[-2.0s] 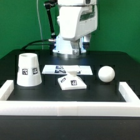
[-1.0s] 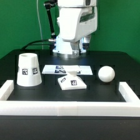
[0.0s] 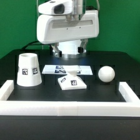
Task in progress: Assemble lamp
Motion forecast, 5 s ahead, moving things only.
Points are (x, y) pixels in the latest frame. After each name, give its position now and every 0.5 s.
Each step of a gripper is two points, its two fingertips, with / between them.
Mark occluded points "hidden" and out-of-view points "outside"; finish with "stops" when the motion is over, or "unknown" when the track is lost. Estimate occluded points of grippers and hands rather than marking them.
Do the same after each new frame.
white square lamp base: (72, 79) (72, 79) (72, 79) (72, 79) (72, 79) (73, 80) (74, 80) (89, 88) (103, 93) (112, 96) (114, 96)
gripper: (60, 56)/(79, 53) (59, 57)/(81, 56) (61, 62)/(83, 61) (62, 68)/(82, 66) (61, 71)/(81, 69) (64, 71)/(79, 69) (67, 72)/(82, 70) (82, 79)/(99, 78) (99, 85)/(118, 84) (105, 88)/(125, 86) (98, 79)/(124, 77)

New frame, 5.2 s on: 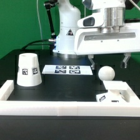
white lamp bulb: (107, 74) (107, 74) (107, 74) (107, 74) (107, 74) (107, 74) (107, 74) (107, 74) (107, 74) (107, 74) (104, 68)
gripper: (97, 70)/(121, 69) (96, 66)/(118, 65) (96, 63)/(118, 63) (95, 64)/(116, 64) (95, 63)/(116, 63) (95, 62)/(116, 63) (97, 64)/(117, 65) (96, 69)/(116, 70) (96, 73)/(115, 74) (96, 75)/(115, 76) (97, 75)/(113, 76)

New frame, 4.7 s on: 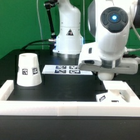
white lamp bulb: (106, 74) (103, 65) (101, 61) (100, 62) (96, 59) (96, 55) (99, 52) (106, 51) (111, 52) (115, 55) (117, 58)
gripper: (98, 75)/(114, 76) (95, 71)/(111, 71) (92, 62)/(110, 60) (90, 64)/(108, 60) (87, 60)/(106, 57) (86, 54)/(106, 53) (88, 52)/(108, 51) (100, 49)/(121, 48) (104, 52)/(125, 51) (102, 53)/(123, 53) (106, 56)/(126, 55)

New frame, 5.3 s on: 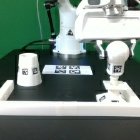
white lamp bulb: (117, 60) (117, 64) (117, 65) (117, 66) (117, 67) (117, 67) (117, 67) (117, 67) (117, 67) (117, 67) (118, 67)
gripper: (106, 58)/(126, 57) (106, 62)/(127, 61) (107, 65)/(127, 64) (106, 64)/(129, 63) (106, 64)/(129, 63) (105, 54)/(130, 54) (106, 55)/(130, 54) (108, 57)/(131, 54) (108, 60)/(131, 56) (106, 63)/(129, 59) (109, 63)/(127, 60)

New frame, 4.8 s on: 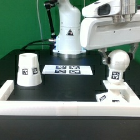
gripper: (109, 63)/(127, 60) (108, 62)/(128, 60) (108, 61)/(129, 61) (110, 60)/(128, 62) (111, 59)/(123, 64) (108, 60)/(127, 64) (106, 61)/(130, 63) (103, 63)/(129, 62) (106, 64)/(126, 60) (111, 66)/(124, 60) (112, 67)/(121, 61)

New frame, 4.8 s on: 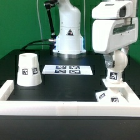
gripper: (111, 67)/(122, 61) (112, 66)/(120, 61) (109, 65)/(124, 62) (105, 64)/(125, 63) (103, 63)/(125, 64) (107, 61)/(126, 65) (108, 62)/(123, 67) (107, 62)/(128, 67) (104, 64)/(130, 65) (105, 65)/(129, 63) (109, 67)/(126, 62)

